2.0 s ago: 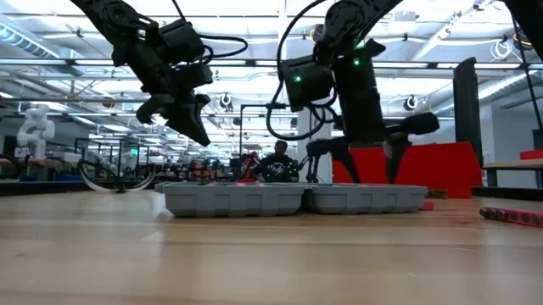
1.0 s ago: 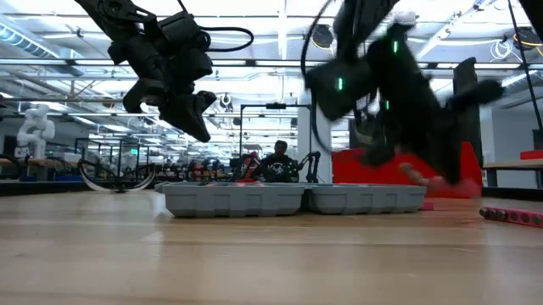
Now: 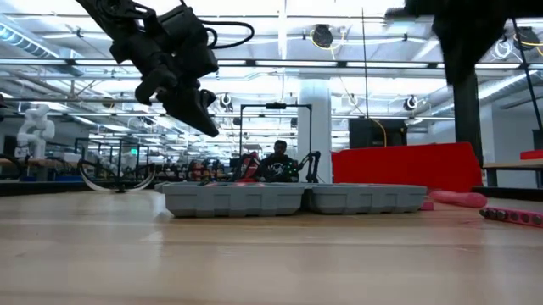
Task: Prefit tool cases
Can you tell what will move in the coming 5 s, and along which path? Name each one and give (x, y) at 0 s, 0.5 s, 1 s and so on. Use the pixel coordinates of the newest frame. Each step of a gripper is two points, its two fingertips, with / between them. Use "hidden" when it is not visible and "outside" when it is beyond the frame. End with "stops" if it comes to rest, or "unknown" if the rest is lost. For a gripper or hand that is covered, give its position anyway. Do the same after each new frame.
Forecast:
pink-handled claw hammer: (446, 198) (446, 198) (446, 198) hidden hidden hidden hidden hidden (426, 201) stops
robot's left gripper: (214, 134)/(214, 134) (263, 77)/(263, 77) (377, 90)/(376, 96) (443, 127)/(447, 132) (430, 190)/(435, 194) (382, 168)/(387, 172) (372, 187)/(379, 189) (381, 195)/(390, 194) (397, 193)/(405, 193) (412, 165)/(420, 162) (423, 161)/(426, 165)
robot's right gripper: (454, 88)/(454, 88) (442, 50)/(442, 50) outside outside outside outside outside outside outside outside outside

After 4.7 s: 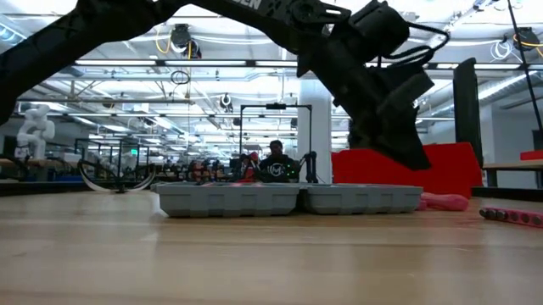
pink-handled claw hammer: (426, 201) (426, 201) (426, 201) (426, 201) (430, 201) (448, 201) (448, 201) (448, 201) (444, 186) (435, 149) (425, 111)
open grey plastic tool case: (289, 199) (289, 199) (289, 199) (289, 199) (292, 199) (301, 200) stops
robot's left gripper: (418, 163)/(424, 161) (427, 156)/(422, 167) (426, 164)/(410, 176) (425, 188)/(410, 199) (440, 197)/(425, 210) (438, 202)/(438, 203) (417, 145)/(417, 145) outside outside outside outside
robot's right gripper: outside outside outside/(511, 1) outside/(537, 1) outside/(533, 2) outside/(525, 6) (526, 98)/(541, 101) (424, 139)/(445, 142) (394, 191)/(416, 187) (405, 219)/(407, 219) (390, 141)/(392, 142)

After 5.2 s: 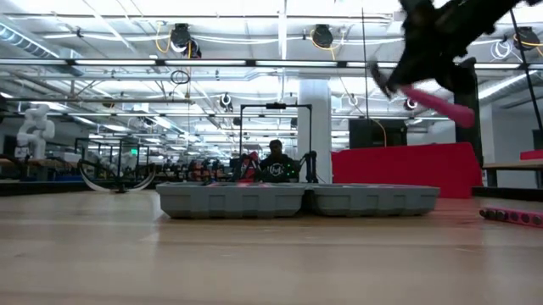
pink-handled claw hammer: (422, 97) (418, 17) hidden hidden hidden hidden (371, 36) (375, 47) (374, 60) (373, 73) (372, 81)
open grey plastic tool case: (298, 200) (298, 200) (298, 200) (298, 200) (298, 200) (298, 200) (298, 200) (299, 200) (307, 201) (315, 201) (322, 202)
robot's left gripper: outside (280, 17)/(279, 16) (331, 9)/outside outside outside outside (372, 57)/(373, 51) (358, 87)/(360, 80) (339, 80)/(340, 71) (333, 91)/(335, 81) (385, 71)/(385, 59)
robot's right gripper: (386, 87)/(388, 89) outside outside outside outside outside outside outside/(393, 3) (377, 4)/(380, 18) (369, 37)/(370, 41) (394, 84)/(388, 80)

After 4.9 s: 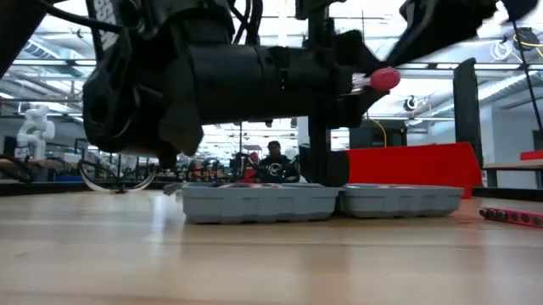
pink-handled claw hammer: (372, 83) (374, 75) (377, 67) (375, 66) (378, 72) (378, 72) hidden hidden hidden hidden hidden
robot's left gripper: (383, 76)/(383, 65) (383, 67)/(383, 55) (391, 60)/(389, 49) (406, 48)/(399, 27) (408, 52)/(395, 36) (417, 38)/(403, 23) (430, 20)/(423, 10) outside outside outside outside
robot's right gripper: (390, 67)/(385, 66) (380, 75)/(373, 65) (356, 91)/(350, 80) (351, 87)/(351, 87) (369, 104)/(369, 104) (381, 91)/(381, 91) (396, 3)/(396, 3) outside outside outside outside

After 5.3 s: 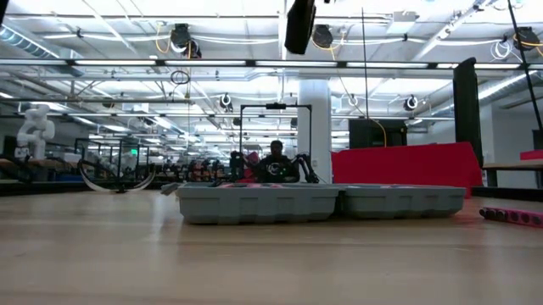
pink-handled claw hammer: hidden (376, 47) (339, 107) (347, 135) (356, 164) (361, 181) stops
open grey plastic tool case: (322, 202) (322, 202) (322, 202) (323, 203) (325, 203) (326, 203) (326, 203) (326, 203) (332, 203) (335, 203) (338, 204)
robot's left gripper: outside outside outside (180, 44)/(186, 39) (191, 78)/(197, 75) (191, 78)/(197, 75) (235, 93)/(243, 88) (254, 172)/(262, 171) (257, 186)/(265, 185) stops
robot's right gripper: outside (342, 34)/(343, 38) (307, 95)/(307, 99) (310, 140)/(311, 144) (313, 151)/(317, 164) (311, 136)/(314, 151) (370, 148)/(374, 154) (369, 185)/(369, 185) (348, 186)/(348, 186) (314, 141)/(314, 141) (359, 195)/(359, 195)

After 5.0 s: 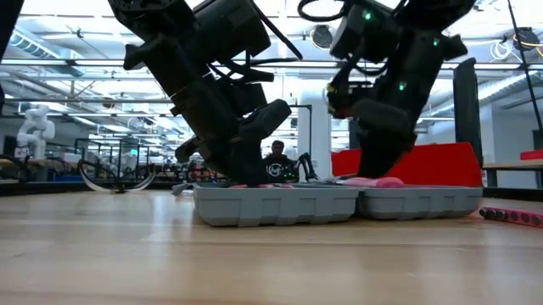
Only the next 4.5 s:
pink-handled claw hammer: (361, 181) (291, 175) (273, 175) (271, 175) (271, 175) (271, 175) (274, 175) (295, 98) (344, 0) (358, 53)
open grey plastic tool case: (338, 204) (324, 204) (321, 204) (321, 204) (321, 204) (321, 204) (312, 205) (306, 207) stops
robot's left gripper: (256, 187)/(264, 186) (256, 188)/(264, 186) (256, 183)/(264, 181) (261, 138)/(267, 137) (252, 120)/(253, 119) (234, 160)/(235, 166) (230, 187)/(231, 190) (259, 111)/(262, 110) outside (363, 74)/(365, 59)
robot's right gripper: (359, 195)/(359, 195) (322, 162)/(322, 162) (335, 167)/(335, 167) (331, 157)/(331, 158) (360, 147)/(357, 150) (387, 145)/(379, 150) (384, 144)/(378, 150) (388, 145)/(382, 151) (429, 70)/(421, 77) (410, 17)/(399, 28)

